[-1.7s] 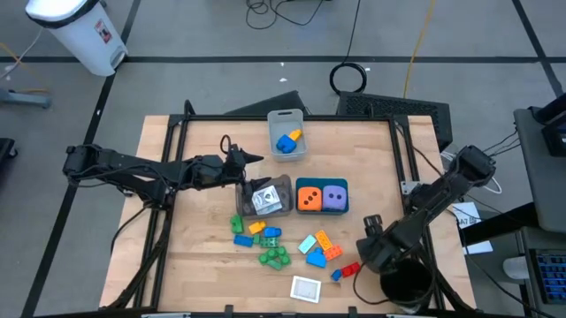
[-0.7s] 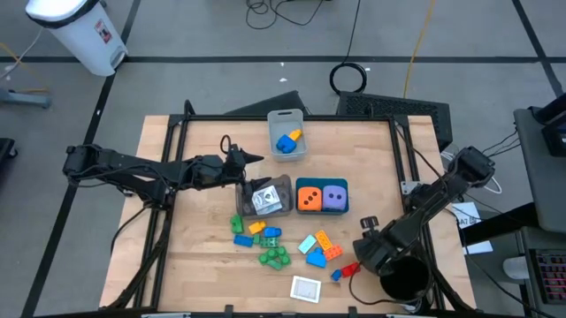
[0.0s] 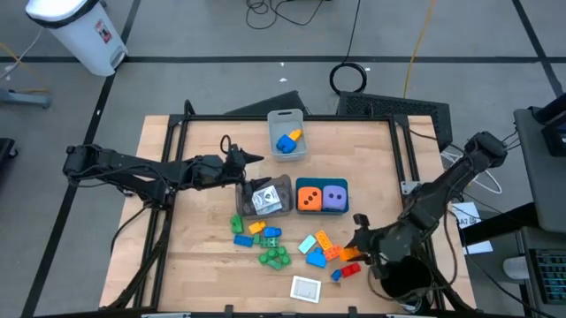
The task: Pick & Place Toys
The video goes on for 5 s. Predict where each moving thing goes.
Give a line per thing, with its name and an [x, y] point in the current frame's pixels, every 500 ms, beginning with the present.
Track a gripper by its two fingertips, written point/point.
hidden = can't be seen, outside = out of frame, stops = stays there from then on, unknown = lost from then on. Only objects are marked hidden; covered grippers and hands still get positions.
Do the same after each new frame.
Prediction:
orange toy block: [349, 254] [321, 200] [298, 155] [294, 150] stops
robot's left gripper: [264, 158]/[272, 177] [264, 158]/[272, 177] [264, 158]/[272, 177] [264, 158]/[272, 177] [264, 158]/[272, 177] [265, 157]/[272, 176] [265, 158]/[273, 176] [258, 202]/[258, 222] [235, 220]/[247, 237] [229, 221]/[245, 231] [226, 221]/[243, 230]
robot's right gripper: [347, 260]/[344, 251] [314, 212]/[314, 203] [292, 148]/[294, 142] [290, 140]/[295, 132] [292, 165]/[295, 150] [312, 224]/[309, 206] [316, 229]/[312, 215] [315, 218]/[313, 207] stops

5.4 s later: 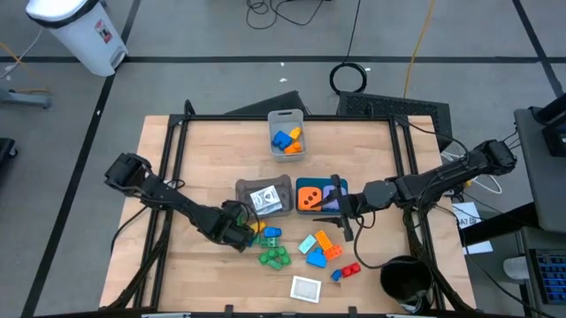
green toy block: [236, 223] [235, 222] [230, 221] [230, 215] [260, 203] [286, 185] [292, 174] [292, 169] [291, 168] [291, 163] [292, 149]
robot's left gripper: [227, 221]/[243, 229] [230, 221]/[239, 226] [216, 222]/[226, 227] [225, 213]/[233, 219] [264, 203]/[268, 214] [289, 180]/[291, 192] [293, 168]/[293, 180] [293, 163]/[293, 175] [293, 161]/[293, 173] [283, 149]/[288, 166] [262, 136]/[270, 158]
robot's right gripper: [313, 219]/[310, 208] [313, 219]/[310, 208] [313, 219]/[310, 208] [313, 219]/[310, 208] [311, 210]/[310, 199] [304, 200]/[305, 181] [294, 178]/[295, 160] [283, 176]/[283, 161] [284, 173]/[284, 162] [284, 172]/[284, 162] [282, 144]/[286, 136]

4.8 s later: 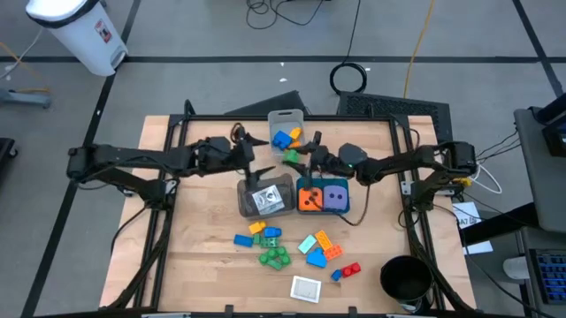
green toy block: [291, 156] [294, 137] [289, 144] [284, 149] stops
robot's left gripper: [269, 142]/[275, 165] [264, 137]/[272, 158] [264, 139]/[273, 159] [261, 160]/[268, 180] [244, 211]/[242, 234] [244, 214]/[242, 237] [246, 200]/[246, 223] [228, 208]/[230, 231] [243, 200]/[243, 223] [229, 213]/[229, 236] [242, 227]/[240, 250]
robot's right gripper: [283, 157]/[286, 148] [287, 138]/[292, 131] [285, 144]/[293, 132] [299, 157]/[303, 142] [300, 167]/[303, 152] stops

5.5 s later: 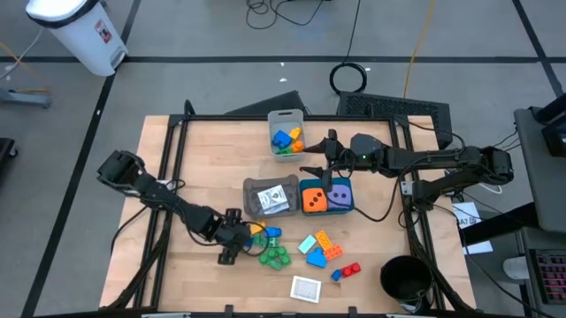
long blue toy block: [244, 241] [236, 240] [249, 202] [269, 169] [276, 163] [277, 163] [279, 163] [280, 157] [283, 147] [285, 142] [287, 139]
robot's left gripper: [243, 233]/[241, 249] [225, 241]/[223, 250] [252, 185]/[254, 195] [272, 157]/[274, 166] [275, 157]/[276, 165] [277, 157]/[279, 165] [278, 158]/[280, 167] [276, 155]/[279, 166] [264, 151]/[267, 164] [260, 142]/[264, 154] [260, 141]/[264, 154]
robot's right gripper: [300, 167]/[303, 151] [300, 167]/[303, 151] [300, 166]/[302, 151] [287, 168]/[290, 154] [279, 170]/[282, 158] [280, 169]/[283, 157] [274, 169]/[276, 160] [275, 167]/[275, 163] [282, 138]/[285, 135] [284, 129]/[289, 124] [291, 142]/[296, 133]

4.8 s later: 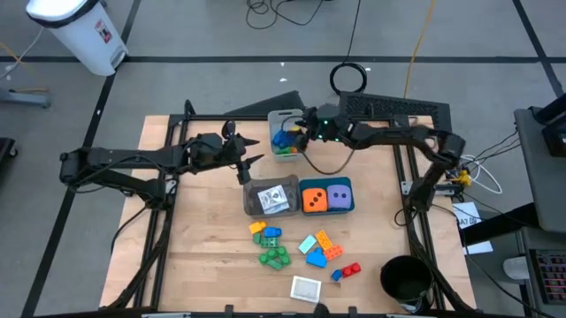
red toy block: [350, 269] [350, 269] [350, 269] [350, 269] [350, 269] [350, 270] [348, 269] [339, 248] [324, 203] [317, 171] [308, 156]
robot's left gripper: [260, 141]/[264, 154] [260, 141]/[264, 154] [260, 141]/[264, 154] [260, 141]/[264, 154] [260, 141]/[264, 154] [260, 141]/[264, 154] [260, 141]/[264, 153] [260, 140]/[265, 153] [261, 140]/[265, 153] [283, 143]/[284, 156] [297, 146]/[298, 159]
robot's right gripper: [287, 132]/[294, 124] [310, 184]/[308, 172] [344, 269]/[333, 256] [336, 278]/[330, 260] [348, 283]/[343, 266] [350, 279]/[345, 265] [348, 275]/[346, 268] [339, 256]/[337, 248] [318, 206]/[317, 198] [314, 172]/[313, 164] [305, 158]/[305, 151]

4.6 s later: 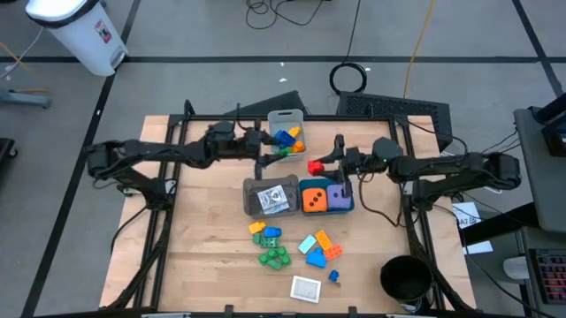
red toy block: [316, 167] [307, 155] [304, 156] [304, 154] [306, 148] [301, 146] [296, 145] [292, 138] [289, 129] [287, 124] [287, 124]
robot's left gripper: [287, 142]/[287, 155] [297, 147]/[298, 159] [298, 150]/[298, 163] [298, 153]/[298, 165] [304, 148]/[306, 160] [306, 152]/[307, 165] [303, 150]/[304, 159] [284, 118]/[288, 124] [275, 116]/[287, 127] [273, 119]/[283, 130] [263, 148]/[269, 163]
robot's right gripper: [313, 170]/[312, 163] [304, 157]/[304, 150] [302, 158]/[302, 150] [302, 156]/[303, 149] [303, 154]/[303, 147] [302, 162]/[302, 155] [304, 159]/[303, 150] [312, 156]/[312, 145] [310, 157]/[311, 146] [310, 162]/[309, 151] [311, 232]/[307, 216]

